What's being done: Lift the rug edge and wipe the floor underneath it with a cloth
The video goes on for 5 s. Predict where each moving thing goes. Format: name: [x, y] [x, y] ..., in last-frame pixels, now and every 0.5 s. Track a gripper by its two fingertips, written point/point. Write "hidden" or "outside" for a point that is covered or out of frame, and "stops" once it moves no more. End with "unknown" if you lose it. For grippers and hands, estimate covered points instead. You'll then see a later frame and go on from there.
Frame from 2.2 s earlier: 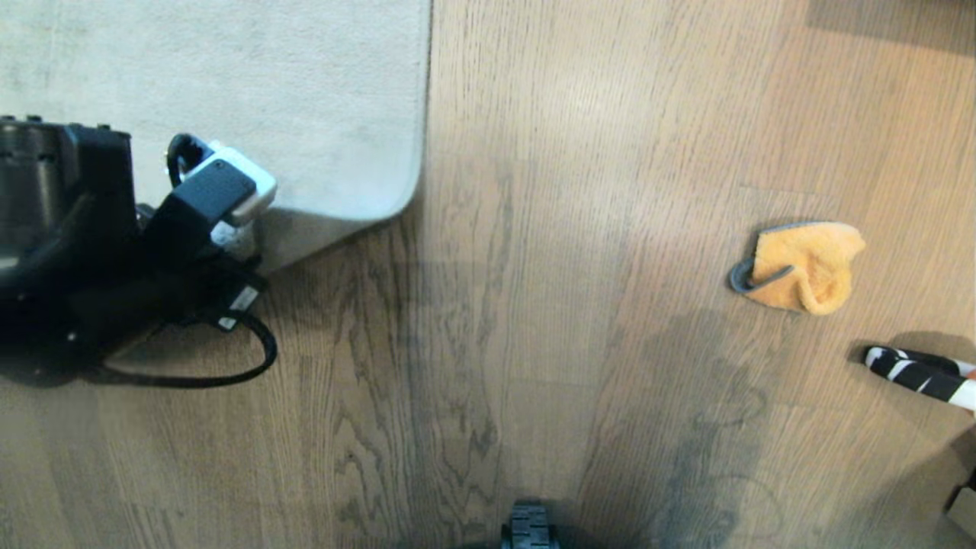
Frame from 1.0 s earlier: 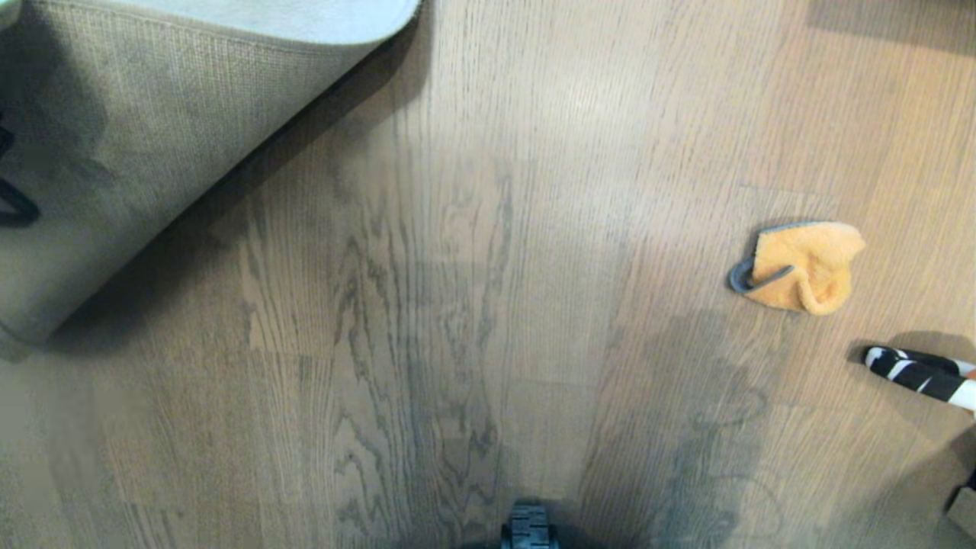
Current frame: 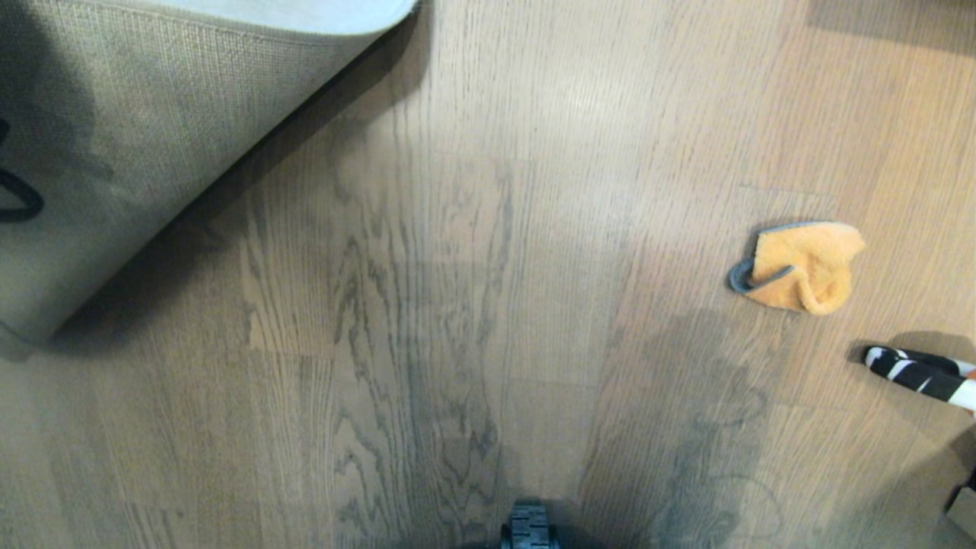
robot's left gripper: outside/[5, 130] outside/[17, 128] outside/[21, 129] outside/[19, 132] outside/[30, 139] [1, 129]/[46, 148] [8, 135]/[52, 155] [10, 137]/[53, 156] [13, 139]/[56, 158] stops
robot's right gripper: outside outside outside outside outside [963, 529]/[965, 528] [868, 446]/[870, 445] [821, 338]/[822, 338] [796, 312]/[825, 308] [788, 298]/[846, 292] [788, 274]/[857, 269]

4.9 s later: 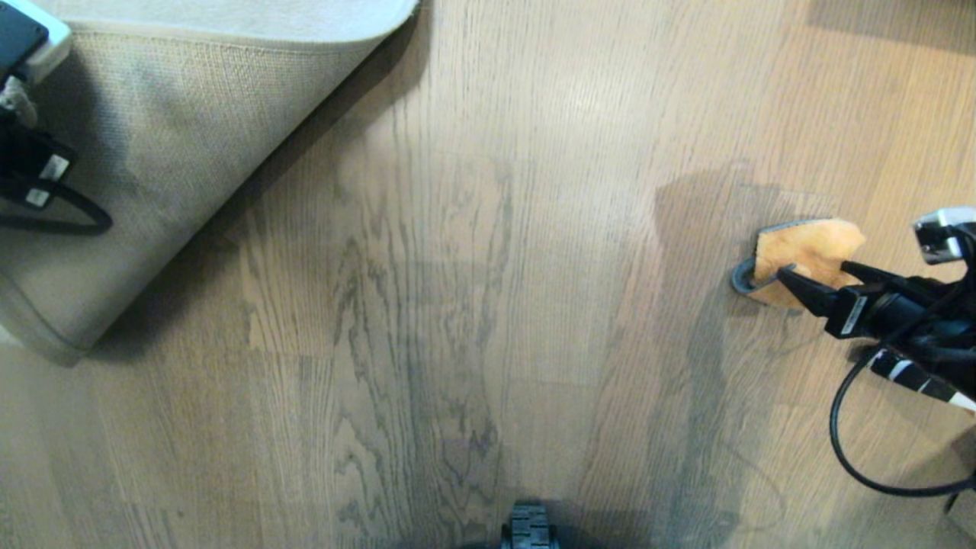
orange cloth with grey trim: [801, 265] [802, 266] [803, 267] [804, 268] [806, 268] [813, 268] [820, 267] [835, 269] [865, 274] [875, 287] [889, 303]
robot's right gripper: [789, 272]/[857, 267] [795, 274]/[868, 271] [795, 270]/[870, 267] [790, 276]/[864, 273] [802, 276]/[851, 274] [826, 280]/[829, 279] [835, 287]/[838, 287] [870, 282]/[873, 281] [900, 293]/[903, 293] [902, 306]/[906, 306] [921, 344]/[924, 344]

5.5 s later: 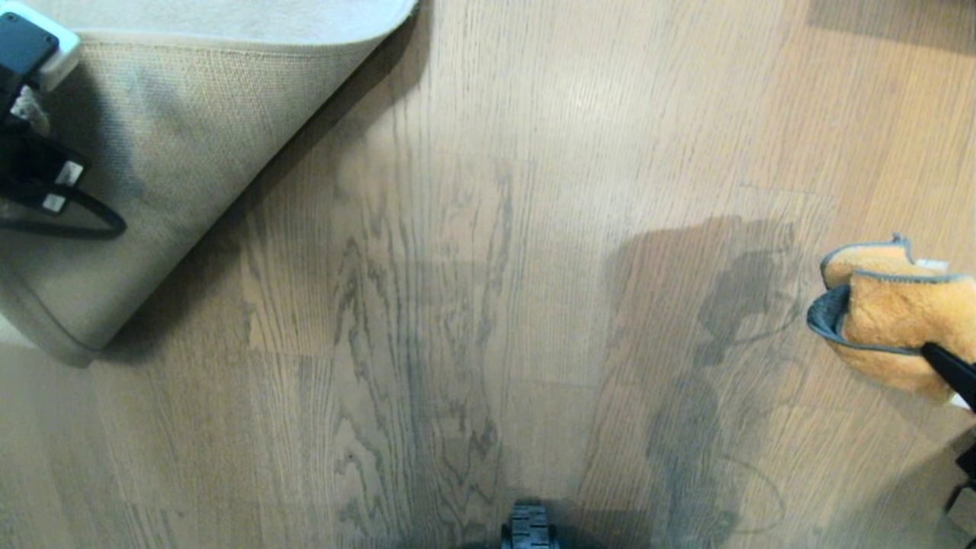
orange cloth with grey trim: [901, 319] [936, 343] [944, 429] [935, 481] [927, 499] stops
robot's left gripper: [30, 155]/[71, 172] [30, 156]/[71, 172] [32, 157]/[73, 173] [32, 157]/[73, 173] [35, 159]/[76, 175] [35, 160]/[76, 176] [37, 161]/[78, 177] [38, 162]/[78, 178] [33, 164]/[74, 179] [24, 144]/[65, 159] [13, 126]/[55, 141]
robot's right gripper: [947, 345]/[950, 344] outside outside outside outside outside stops

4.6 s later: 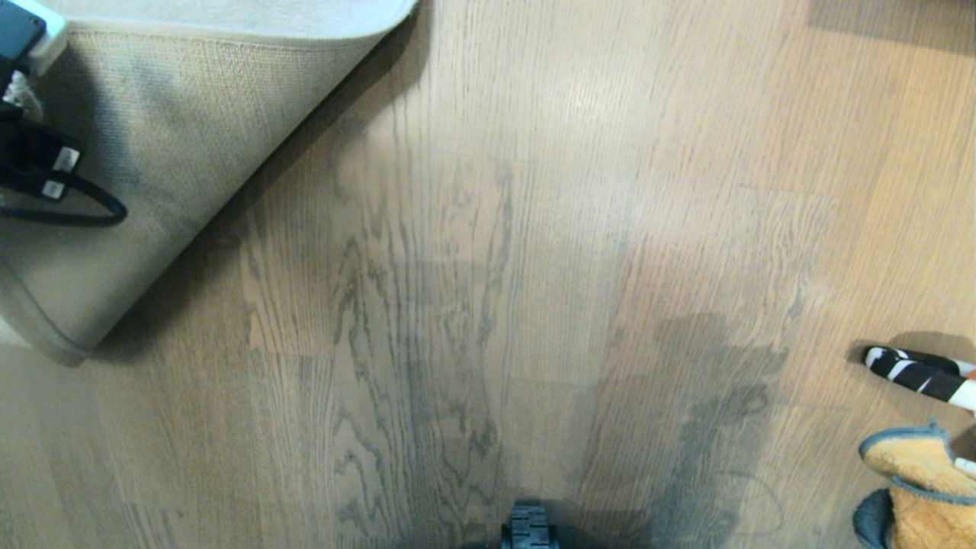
light grey rug: [146, 124] [143, 120] [139, 117] [137, 116] [137, 122] [140, 143] [146, 154] stops
orange cloth with grey trim: [926, 500] [926, 500] [926, 500] [926, 500] [926, 499] [927, 497] [924, 499] [924, 499] [924, 498] [921, 493] [915, 478]
robot's left gripper: [22, 142]/[64, 157] [9, 120]/[51, 135] outside/[30, 105] outside/[24, 97] outside/[22, 93] outside/[22, 93] outside/[21, 93] outside/[20, 86] outside/[22, 86] outside/[25, 95] outside/[32, 101]

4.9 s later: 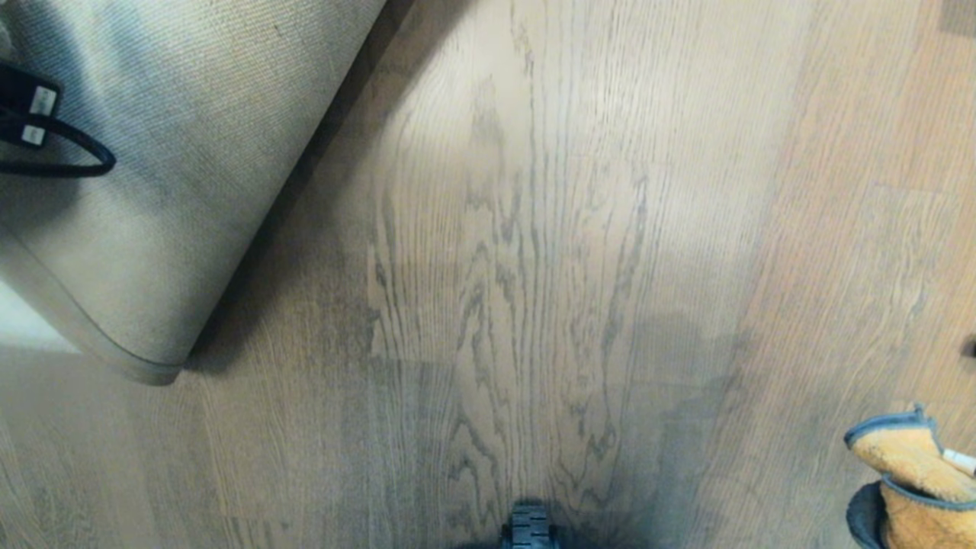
orange cloth with grey trim: [920, 490] [885, 402] [740, 324] [605, 299] [513, 307] [421, 315] [397, 309] [425, 267] [475, 208] [510, 183] [507, 210]
robot's left gripper: outside/[32, 101] outside/[35, 104] outside/[30, 107] outside/[32, 111] outside/[36, 116] outside/[41, 124] outside/[39, 129] outside/[43, 130] [12, 115]/[54, 130] stops
robot's right gripper: outside [974, 457]/outside [764, 313]/[766, 312] [591, 306]/[593, 305] [460, 359]/[463, 358] [388, 352]/[391, 351] [389, 323]/[392, 322] [442, 271]/[444, 271] [499, 211]/[501, 211] [555, 167]/[557, 168] [523, 217]/[526, 217]

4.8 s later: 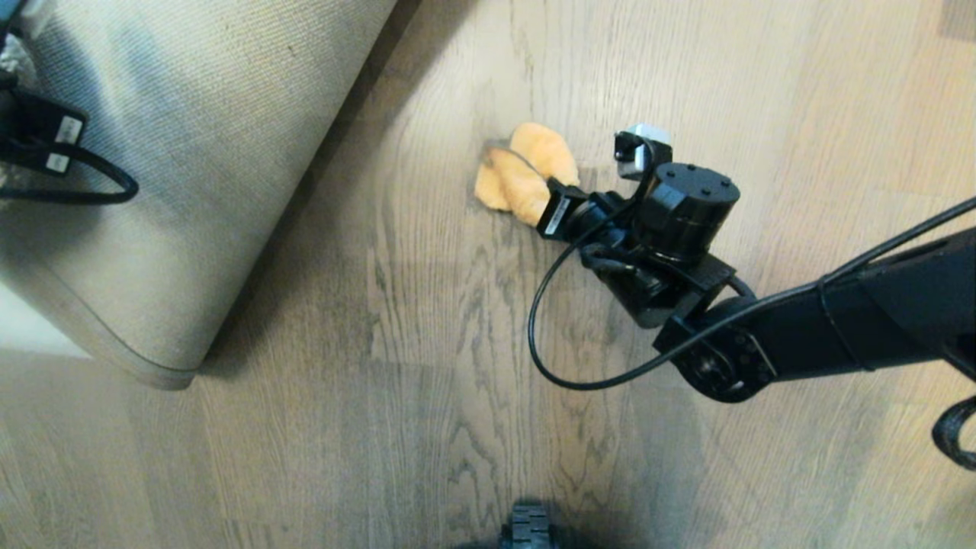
orange cloth with grey trim: [526, 175] [478, 263] [463, 319] [492, 302] [516, 267] [533, 243] [544, 226] [526, 230] [473, 260] [421, 290] [447, 241]
robot's left gripper: [15, 115]/[57, 130] [16, 117]/[58, 132] [19, 122]/[61, 136] [21, 124]/[62, 138] [27, 128]/[68, 142] [38, 132]/[78, 145] [40, 132]/[80, 146] [36, 133]/[76, 147] [38, 138]/[78, 152] [40, 141]/[80, 154] [32, 143]/[73, 156]
robot's right gripper: [554, 181]/[556, 182] [468, 278]/[471, 278] [465, 347]/[467, 346] [510, 316]/[513, 315] [535, 271]/[538, 271] [584, 230]/[587, 230] [613, 192]/[616, 193] [492, 272]/[495, 271] [385, 349]/[388, 347] [399, 324]/[401, 323] [457, 242]/[460, 242]

